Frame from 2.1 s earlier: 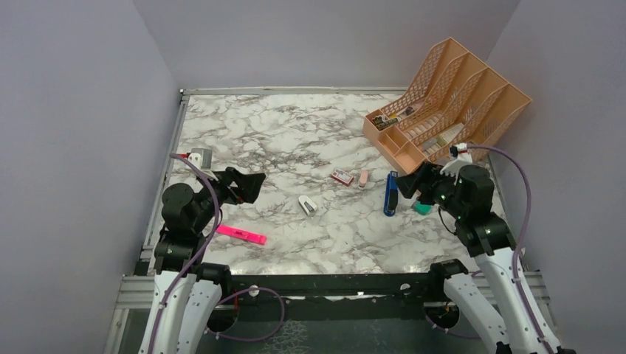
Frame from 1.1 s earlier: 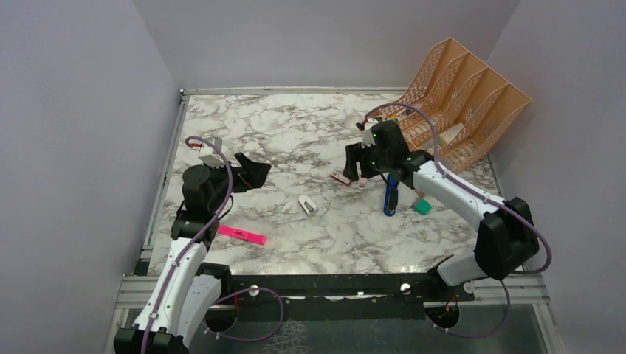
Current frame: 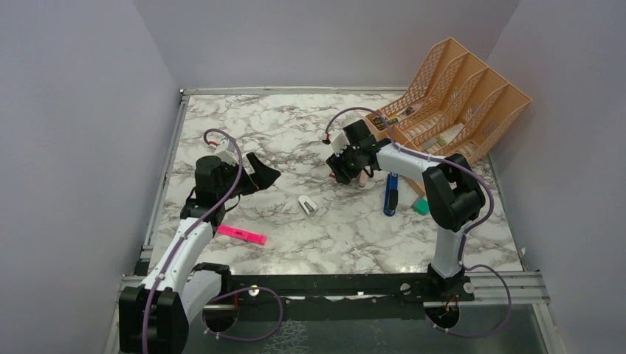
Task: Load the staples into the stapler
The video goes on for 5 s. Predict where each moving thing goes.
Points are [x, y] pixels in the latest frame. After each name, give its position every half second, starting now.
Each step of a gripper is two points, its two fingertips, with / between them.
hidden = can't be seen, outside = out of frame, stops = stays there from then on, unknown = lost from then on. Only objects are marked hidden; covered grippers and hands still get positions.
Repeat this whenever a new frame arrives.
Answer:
red and white staple box sleeve: [341, 177] [341, 177] [341, 177] [337, 178] [323, 178] [317, 178] stops
robot's left gripper: [260, 177]/[279, 172] [264, 176]/[282, 170] [279, 178]/[295, 170] [295, 173]/[306, 165] [301, 177]/[308, 171] [306, 175]/[308, 173] stops
robot's right gripper: [337, 181]/[345, 171] [336, 181]/[347, 168] [338, 183]/[346, 172] [337, 183]/[341, 176] [322, 183]/[325, 175] [317, 184]/[320, 174] [315, 183]/[317, 175] [312, 183]/[315, 173] [320, 170]/[333, 157] [324, 171]/[338, 168] [327, 174]/[340, 171]

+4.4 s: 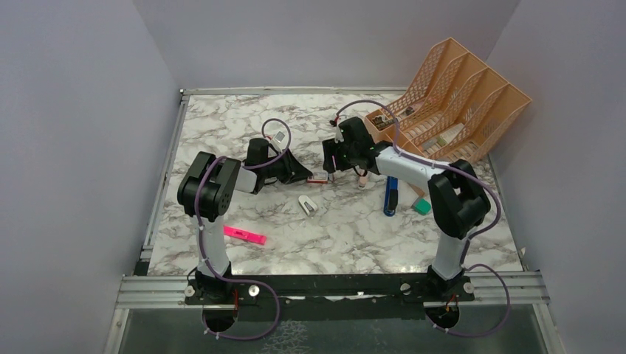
red and white staple box sleeve: [317, 178] [317, 178] [317, 178] [317, 178] [316, 178] [311, 176] [308, 174] [308, 174] [308, 174] [303, 171] [296, 170]
robot's left gripper: [310, 174]/[312, 173] [310, 174]/[312, 173] [310, 175]/[311, 174] [309, 175]/[311, 174] [308, 174]/[308, 174] [302, 172]/[302, 172] [299, 171]/[299, 171] [299, 171]/[299, 171] [299, 171]/[299, 171] [294, 169]/[294, 169] [281, 166]/[287, 163]
robot's right gripper: [324, 168]/[338, 164] [326, 173]/[339, 170] [334, 172]/[344, 170] [335, 174]/[342, 173] [338, 174]/[338, 174] [341, 173]/[341, 173] [324, 174]/[337, 171] [321, 172]/[329, 170] [328, 173]/[328, 173] [339, 171]/[339, 171] [344, 168]/[351, 167]

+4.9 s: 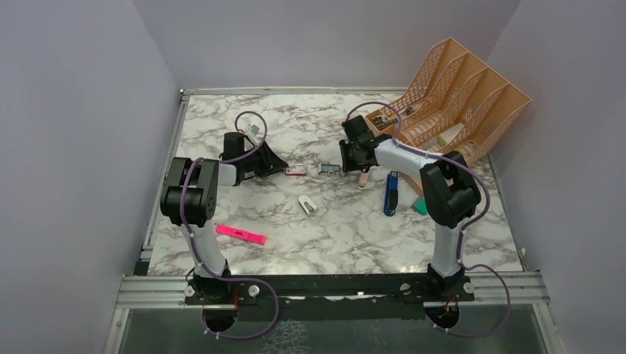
blue stapler: [391, 194] [391, 194] [391, 194] [391, 194] [391, 192] [385, 198] [378, 206] [374, 210] stops
robot's left gripper: [282, 167]/[287, 164] [259, 144]/[275, 139] [241, 168]/[266, 165] [260, 179]/[279, 176] [275, 189]/[293, 187] [312, 198]/[329, 196] [353, 220]/[367, 220] [363, 221]/[369, 221] [367, 224]/[368, 224] stops
robot's right gripper: [344, 169]/[350, 168] [359, 150]/[370, 150] [380, 188]/[400, 189] [389, 199]/[408, 203] [391, 204]/[399, 205] [387, 206]/[394, 207] [380, 218]/[386, 221] [376, 224]/[381, 227] [374, 226]/[379, 230] [370, 227]/[380, 232] [377, 220]/[383, 223]

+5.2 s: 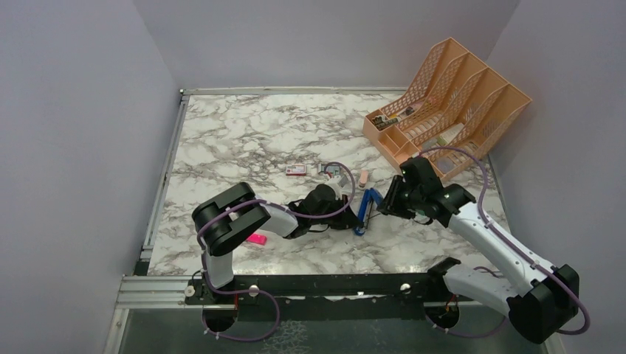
blue stapler: [368, 208] [372, 202] [372, 206] [372, 207] [373, 207] [373, 207] [372, 207] [377, 204] [381, 201] stops
robot's left gripper: [360, 224]/[360, 224] [359, 229]/[359, 229] [357, 234]/[358, 234] [356, 232]/[356, 232] [355, 232]/[356, 232] [356, 231]/[356, 231] [357, 230]/[357, 230] [356, 230]/[357, 230] [348, 229]/[352, 227] [343, 226]/[351, 222] [341, 217]/[352, 214]
robot's right gripper: [381, 207]/[388, 210] [389, 175]/[397, 177] [391, 168]/[401, 171] [384, 173]/[405, 179] [385, 168]/[408, 175] [380, 188]/[402, 195] [364, 206]/[382, 212] [362, 207]/[373, 209] [375, 206]/[384, 207] [380, 203]/[388, 204] [377, 196]/[390, 197]

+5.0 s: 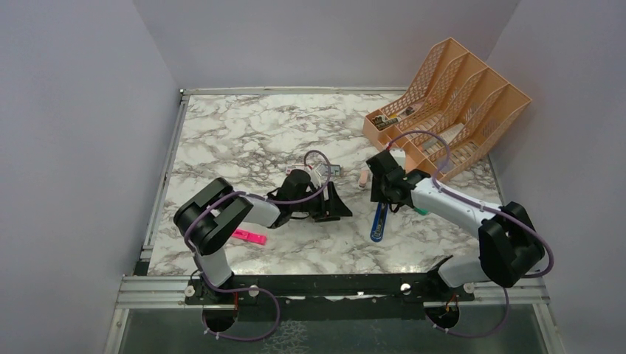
small pink stapler: [363, 179] hidden hidden hidden hidden [357, 203] [355, 211] stops
robot's left gripper: [341, 217]/[352, 214] [325, 189]/[341, 188] [310, 187]/[326, 185] [314, 191]/[330, 189] [319, 198]/[332, 195] [334, 212]/[341, 210] [339, 215]/[346, 212] [345, 213]/[347, 212] [346, 215]/[349, 214] [350, 213]/[350, 213] [352, 212]/[352, 212]
robot's right gripper: [377, 196]/[390, 197] [367, 185]/[378, 185] [355, 180]/[368, 181] [360, 182]/[368, 182] [360, 184]/[365, 185] [355, 205]/[359, 206] [353, 213]/[357, 214] [352, 214]/[356, 215] [351, 215]/[355, 216] [355, 213]/[359, 214] [358, 210]/[362, 211]

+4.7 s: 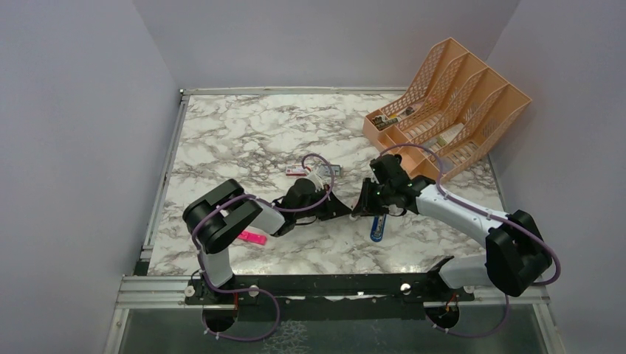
robot's left gripper: [351, 211]/[351, 211] [349, 216]/[349, 216] [349, 216]/[349, 216] [350, 217]/[350, 217] [349, 218]/[350, 218] [347, 218]/[352, 217] [324, 207]/[336, 206] [289, 203]/[306, 199] [300, 205]/[304, 204] [302, 207]/[303, 206] [312, 212]/[313, 212]
robot's right gripper: [356, 212]/[360, 212] [359, 206]/[363, 207] [359, 204]/[364, 204] [358, 191]/[363, 192] [356, 194]/[367, 196] [357, 189]/[370, 191] [359, 186]/[369, 187] [355, 187]/[365, 187] [352, 186]/[362, 185] [344, 189]/[353, 188] [324, 199]/[333, 197]

